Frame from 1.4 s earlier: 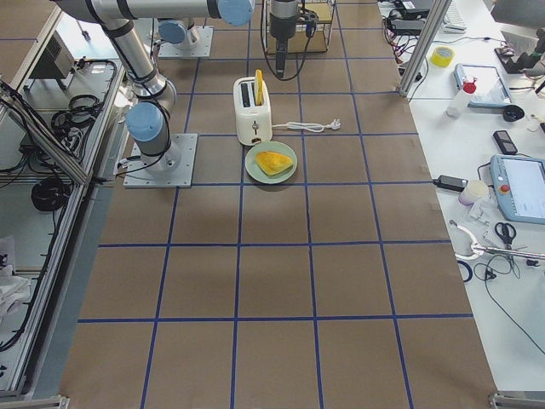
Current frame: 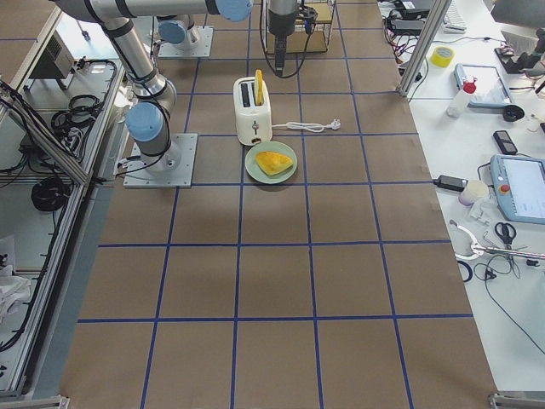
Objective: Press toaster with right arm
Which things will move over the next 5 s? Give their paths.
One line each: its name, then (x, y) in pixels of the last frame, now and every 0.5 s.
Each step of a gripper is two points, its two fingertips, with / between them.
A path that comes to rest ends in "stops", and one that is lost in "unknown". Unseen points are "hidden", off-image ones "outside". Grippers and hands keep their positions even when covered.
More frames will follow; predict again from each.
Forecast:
black robot gripper: (278, 74)/(279, 75) (278, 76)/(279, 76) (278, 82)/(280, 83) (277, 94)/(279, 95) (276, 109)/(278, 110) (268, 121)/(270, 121) (261, 130)/(262, 130) (257, 130)/(259, 131) (255, 131)/(256, 132) (255, 133)/(257, 134) (255, 136)/(257, 137)

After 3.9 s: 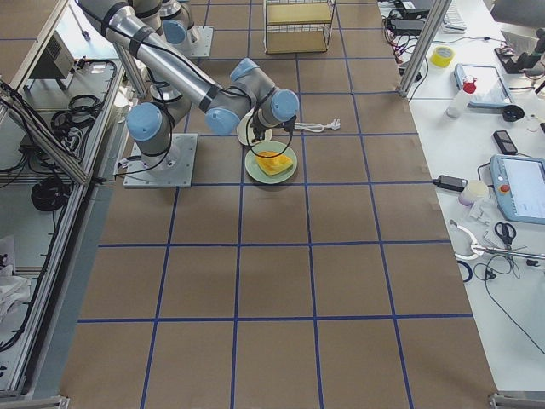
black robot gripper: (255, 130)/(256, 131) (255, 133)/(257, 134) (255, 136)/(257, 137) (256, 138)/(257, 139) (258, 139)/(260, 139) (260, 138)/(262, 139) (264, 124)/(266, 125) (268, 110)/(269, 111) (273, 86)/(275, 87) (278, 66)/(279, 67) (278, 67)/(280, 68)

